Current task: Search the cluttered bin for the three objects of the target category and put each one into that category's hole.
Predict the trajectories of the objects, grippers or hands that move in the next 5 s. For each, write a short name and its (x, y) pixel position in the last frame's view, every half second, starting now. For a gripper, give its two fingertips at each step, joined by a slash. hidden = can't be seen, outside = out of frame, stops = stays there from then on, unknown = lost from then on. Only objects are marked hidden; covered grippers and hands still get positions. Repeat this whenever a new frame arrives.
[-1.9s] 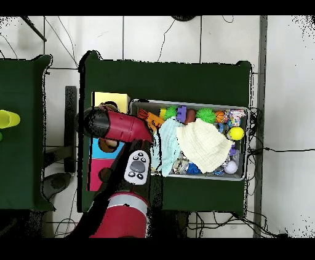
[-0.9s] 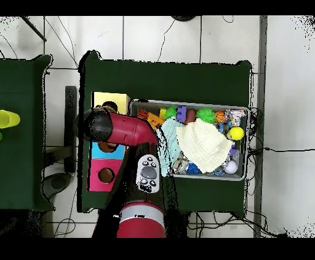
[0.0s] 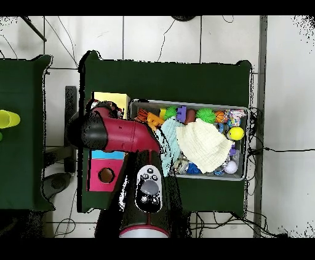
multicolored dotted packet: (106, 111) (106, 112) (105, 112) (105, 112) (105, 112) (105, 112) (105, 111) (103, 107) (100, 102) (102, 102) (105, 106)
gripper: (109, 102)/(109, 102) (100, 105)/(100, 105) (95, 123)/(95, 123) (98, 131)/(98, 131) (99, 133)/(99, 133) (97, 127)/(97, 127) (97, 119)/(97, 119) (98, 104)/(98, 104) (101, 96)/(101, 96) (105, 98)/(105, 98) (112, 115)/(112, 115)

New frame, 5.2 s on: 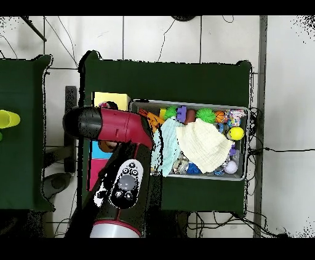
gripper: (114, 116)/(114, 116) (117, 124)/(117, 124) (115, 122)/(115, 122) (110, 114)/(110, 114) (107, 102)/(107, 102) (109, 95)/(109, 95) (111, 96)/(111, 96) (111, 97)/(111, 97) (111, 99)/(111, 99) (109, 105)/(109, 105) (109, 107)/(109, 107)

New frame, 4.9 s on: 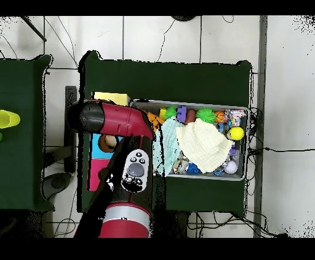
gripper: (109, 107)/(109, 107) (111, 111)/(111, 111) (111, 112)/(111, 112) (111, 112)/(111, 112) (105, 107)/(105, 107) (96, 96)/(96, 96) (98, 92)/(98, 92) (128, 87)/(128, 87) (165, 82)/(165, 82) (192, 78)/(202, 84) (214, 75)/(224, 81)

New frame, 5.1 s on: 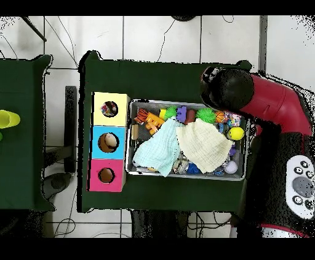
gripper: (216, 74)/(226, 80) (213, 80)/(223, 85) (204, 86)/(213, 91) (204, 87)/(213, 92) (215, 89)/(224, 95) (235, 101)/(243, 107) (230, 111)/(238, 116) (221, 112)/(229, 117) (221, 108)/(229, 113) (217, 111)/(225, 116) (216, 113)/(224, 118)

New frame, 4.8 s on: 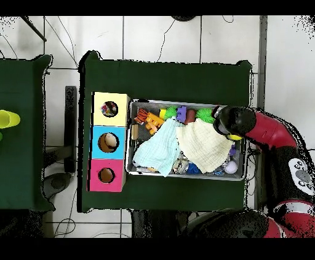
pink and white patterned packet: hidden hidden hidden hidden hidden hidden hidden (236, 114) (230, 109) (206, 94) (174, 82)
gripper: (216, 113)/(224, 117) (218, 114)/(226, 118) (225, 115)/(233, 120) (227, 116)/(234, 121) (226, 114)/(234, 119) (229, 114)/(232, 116) (230, 115)/(230, 115) (229, 116)/(229, 116) (223, 113)/(223, 113) (207, 98)/(207, 98) (173, 85)/(173, 85)

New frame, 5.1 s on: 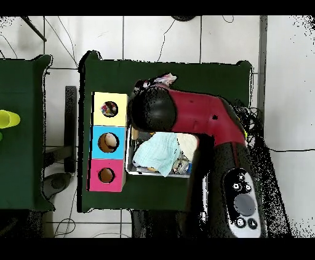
pink and white patterned packet: (165, 81) (127, 85) (122, 87) (124, 94) (112, 99) (103, 98) (109, 92) (114, 91) (116, 91) (118, 96) (117, 101)
gripper: (166, 85)/(166, 85) (126, 90)/(126, 90) (116, 93)/(116, 93) (120, 97)/(120, 97) (112, 105)/(112, 105) (97, 106)/(97, 106) (104, 98)/(104, 98) (109, 96)/(109, 96) (111, 95)/(111, 95) (112, 100)/(112, 100) (112, 105)/(112, 105)

